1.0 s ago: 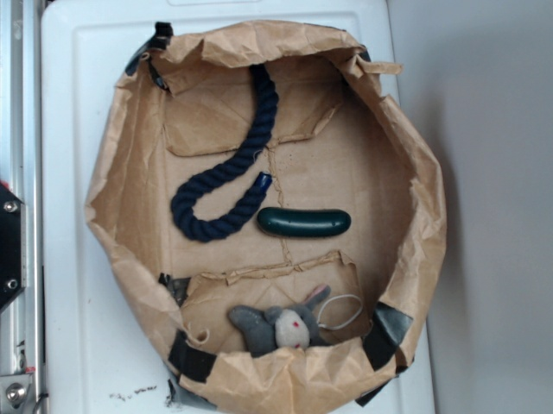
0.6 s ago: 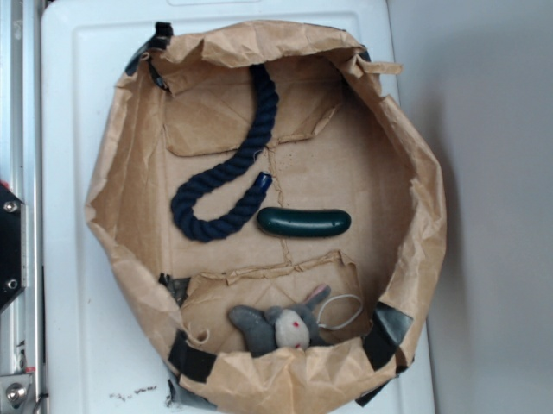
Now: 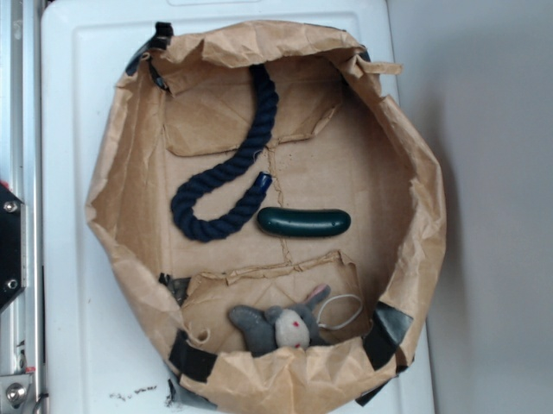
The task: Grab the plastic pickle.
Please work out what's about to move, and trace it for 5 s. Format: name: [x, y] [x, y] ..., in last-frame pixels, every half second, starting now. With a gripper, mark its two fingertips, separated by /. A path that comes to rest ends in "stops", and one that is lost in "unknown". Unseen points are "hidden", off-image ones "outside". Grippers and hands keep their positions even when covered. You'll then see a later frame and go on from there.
black robot gripper: outside outside outside [237, 354]/[252, 241] [245, 334]/[258, 224] [253, 310]/[266, 204] [270, 281]/[285, 188] [299, 257]/[309, 176] [291, 264]/[300, 196] [289, 254]/[297, 208] [285, 252]/[291, 218]

